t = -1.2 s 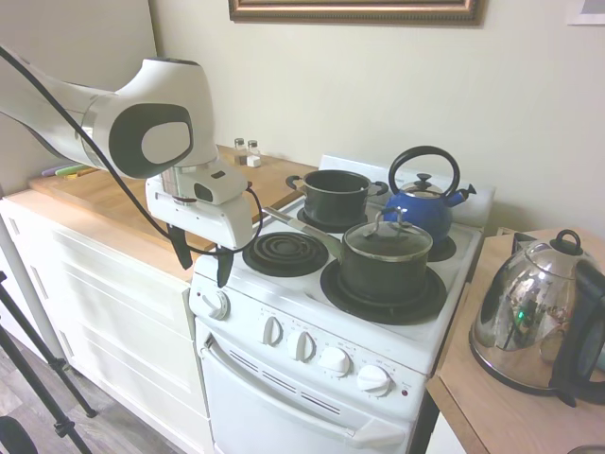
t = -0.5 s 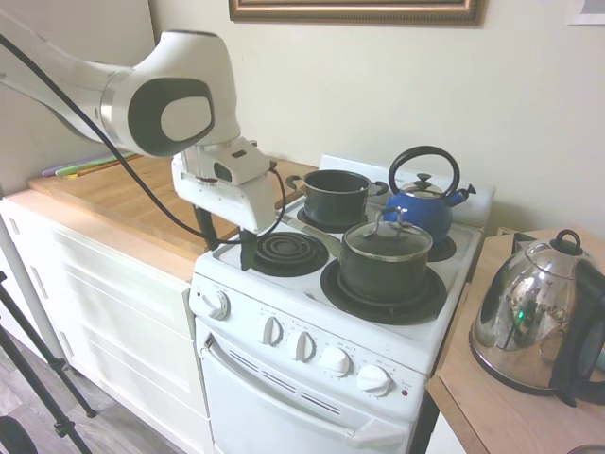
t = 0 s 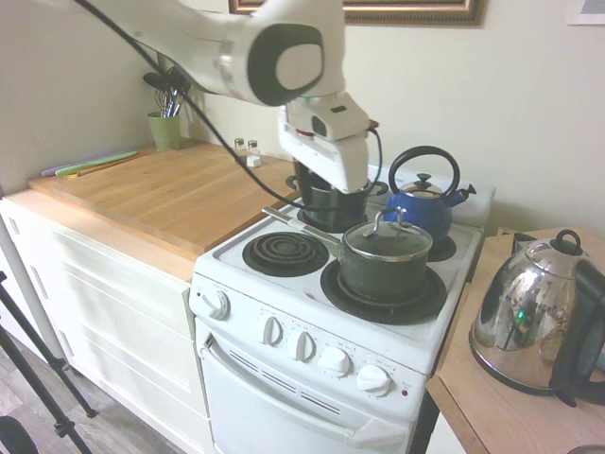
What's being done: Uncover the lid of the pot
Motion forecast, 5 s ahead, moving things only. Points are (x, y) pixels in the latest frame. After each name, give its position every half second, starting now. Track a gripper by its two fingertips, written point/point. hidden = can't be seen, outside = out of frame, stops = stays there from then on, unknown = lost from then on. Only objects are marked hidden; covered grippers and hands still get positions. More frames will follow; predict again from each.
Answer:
glass pot lid with metal handle: (388, 239) (388, 239) (388, 239) (388, 239) (388, 239) (391, 228) (335, 175) (263, 144) (231, 168) (199, 192) (191, 203)
robot gripper: (309, 209)/(337, 226) (355, 213)/(376, 233) (379, 219)/(395, 238) (386, 220)/(396, 234) (389, 223)/(395, 231) (390, 209)/(396, 216) (334, 156)/(338, 161) (264, 128)/(266, 132) (232, 154)/(236, 157) (201, 180)/(205, 183) (193, 194)/(197, 195)

